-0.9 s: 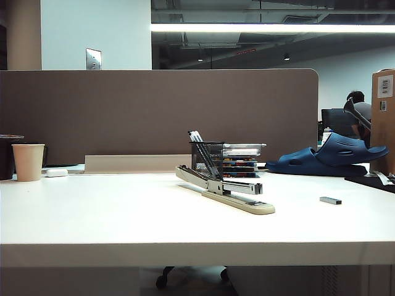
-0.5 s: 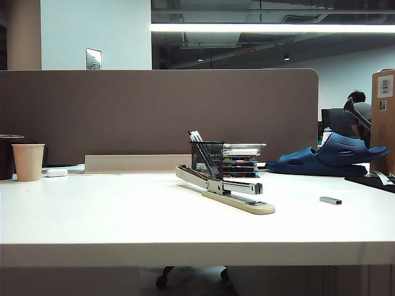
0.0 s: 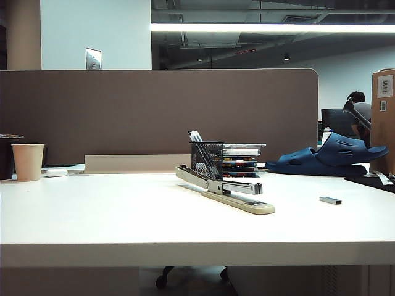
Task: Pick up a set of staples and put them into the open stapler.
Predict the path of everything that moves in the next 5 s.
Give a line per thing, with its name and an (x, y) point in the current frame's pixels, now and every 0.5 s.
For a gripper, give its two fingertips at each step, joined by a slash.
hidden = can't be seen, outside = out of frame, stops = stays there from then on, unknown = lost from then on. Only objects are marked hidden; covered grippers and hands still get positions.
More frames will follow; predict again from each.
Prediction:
silver strip of staples: (331, 200) (331, 200) (331, 200) (331, 200) (331, 200) (331, 200) (331, 200) (330, 200) (327, 194) (303, 172) (258, 168)
robot's right gripper: outside outside (334, 135)/(362, 143) (327, 182)/(352, 186) (323, 192)/(347, 194) (313, 199)/(335, 199) (322, 200)/(330, 199) (322, 198)/(329, 198) (321, 194)/(325, 194) (298, 168)/(302, 169) (251, 165)/(255, 166)

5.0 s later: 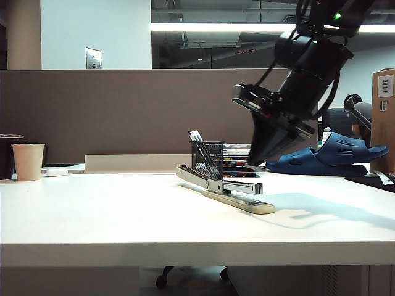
silver strip of staples: (256, 168) (243, 167) (240, 175) (239, 180) (242, 182) stops
robot's right gripper: (250, 164)/(254, 166) (236, 159)/(240, 160) (234, 175)/(238, 177) (231, 176)/(242, 180) (240, 179)/(243, 180) (239, 162)/(242, 163) (274, 119)/(275, 120) (326, 30)/(327, 30) (394, 19)/outside outside outside

